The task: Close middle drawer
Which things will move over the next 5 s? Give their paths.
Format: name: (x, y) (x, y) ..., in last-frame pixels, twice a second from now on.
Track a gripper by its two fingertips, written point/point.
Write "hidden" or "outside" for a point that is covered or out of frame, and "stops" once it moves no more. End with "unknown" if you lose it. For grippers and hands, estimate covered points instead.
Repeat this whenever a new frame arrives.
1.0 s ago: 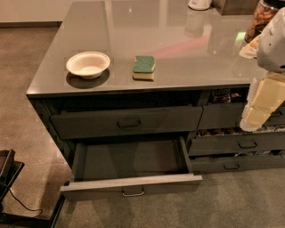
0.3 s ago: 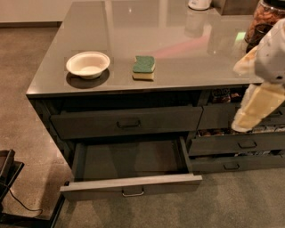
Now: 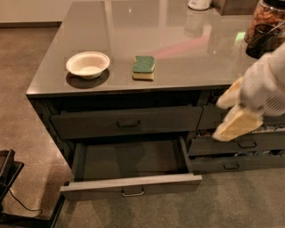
robot gripper: (218, 104)/(216, 137) (188, 146)/(188, 157) (177, 160)/(178, 163) (175, 166)/(176, 169) (169, 183)/(170, 187) (161, 193)/(162, 197) (157, 202)/(158, 206) (157, 203)/(157, 206) (156, 201)/(157, 204) stops

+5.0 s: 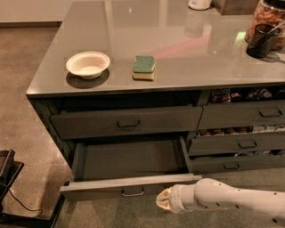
dark gray drawer with handle: (130, 169) (130, 169) (130, 169) (130, 168) (130, 165) (130, 161) (130, 157) (130, 152) (129, 147) stops
robot gripper: (157, 199)/(157, 203) (158, 196)/(158, 200) (159, 192)/(159, 196) (159, 187)/(158, 190) (159, 181)/(158, 184) (158, 173)/(157, 176) (157, 166)/(156, 169) (156, 159)/(154, 162) (153, 152)/(152, 155) (154, 153)/(153, 156) (158, 155)/(156, 158)

